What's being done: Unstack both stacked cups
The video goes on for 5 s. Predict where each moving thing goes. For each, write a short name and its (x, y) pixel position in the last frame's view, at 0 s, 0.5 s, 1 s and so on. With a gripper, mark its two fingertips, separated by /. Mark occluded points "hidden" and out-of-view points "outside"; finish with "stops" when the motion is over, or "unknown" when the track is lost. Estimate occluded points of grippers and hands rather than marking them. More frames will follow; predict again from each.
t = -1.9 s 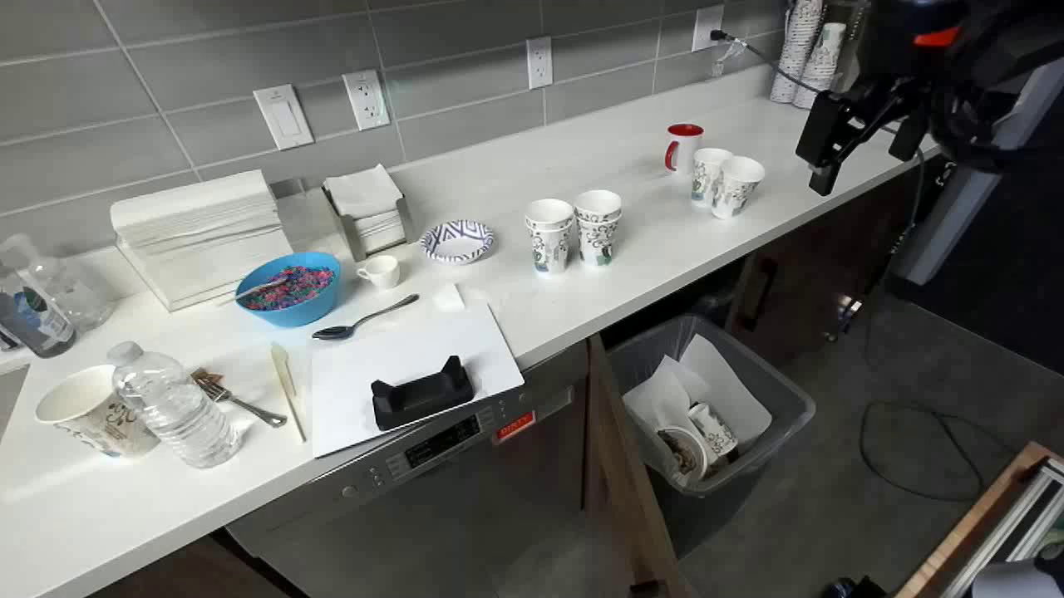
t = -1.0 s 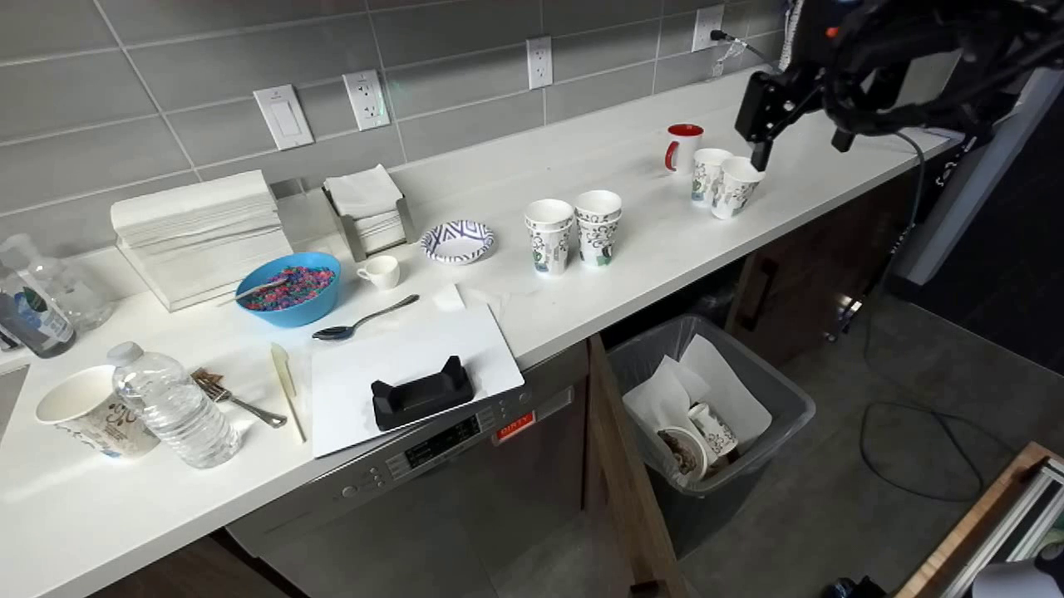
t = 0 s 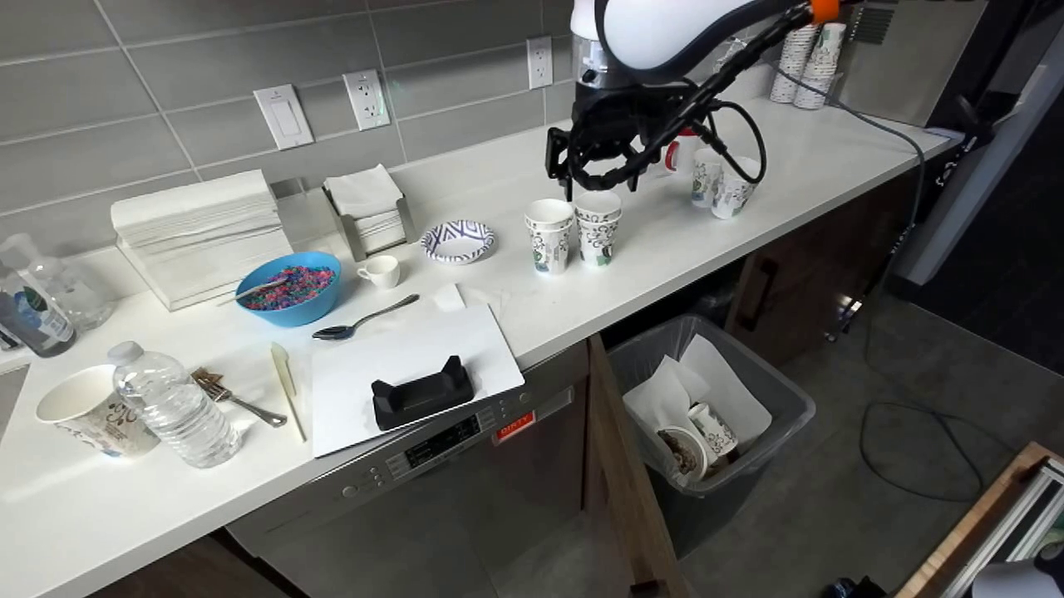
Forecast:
gripper: (631, 185)/(573, 195) (625, 184)/(569, 193) (611, 186)/(560, 197) (602, 189)/(554, 199) (597, 194)/(554, 204) (592, 196)/(557, 204) (585, 205)/(560, 211) (581, 205)/(562, 209) (571, 205)/(569, 205) (570, 202)/(567, 203) (566, 196)/(564, 197)

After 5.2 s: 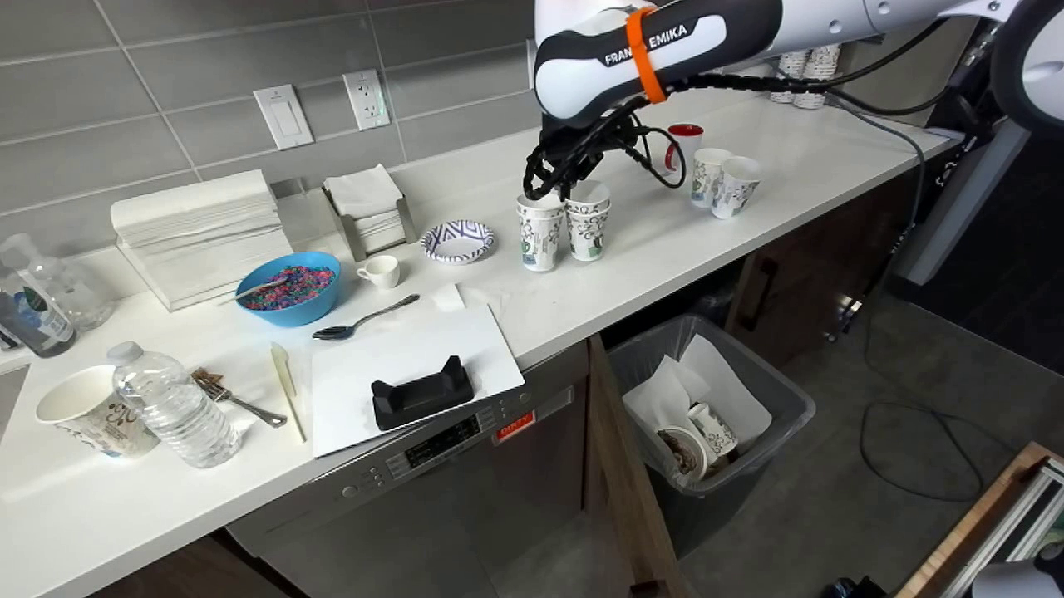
patterned paper cup: (539, 228) (539, 228) (539, 229) (534, 210) (529, 187) (535, 164) (583, 139) (632, 113) (661, 138) (663, 171) (659, 182)
patterned paper cup: (587, 216) (585, 218) (584, 219) (580, 199) (575, 175) (582, 152) (632, 132) (682, 111) (706, 144) (705, 177) (700, 188)
gripper: (566, 196)/(564, 197) (566, 199)/(563, 199) (565, 198)/(563, 198) (561, 187)/(559, 187) (553, 157)/(552, 158) (553, 122)/(551, 122) (594, 74)/(592, 74) (665, 76)/(664, 76) (698, 110)/(696, 110) (695, 148)/(693, 147) (688, 170)/(686, 170)

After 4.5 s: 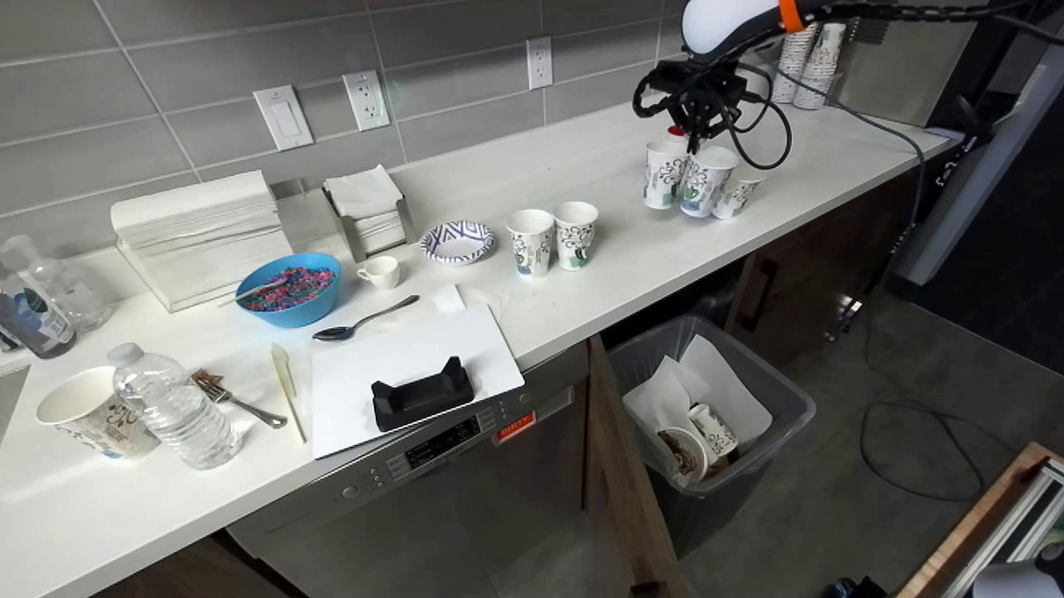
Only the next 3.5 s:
patterned paper cup: (663, 173) (659, 182) (655, 192) stops
patterned paper cup: (705, 179) (699, 189) (694, 199) stops
gripper: (694, 150)/(693, 150) (687, 170)/(686, 170) (682, 173)/(680, 172) (687, 178)/(670, 173) (694, 171)/(656, 160) (682, 153)/(636, 144) (700, 144)/(645, 142) (705, 153)/(647, 156)

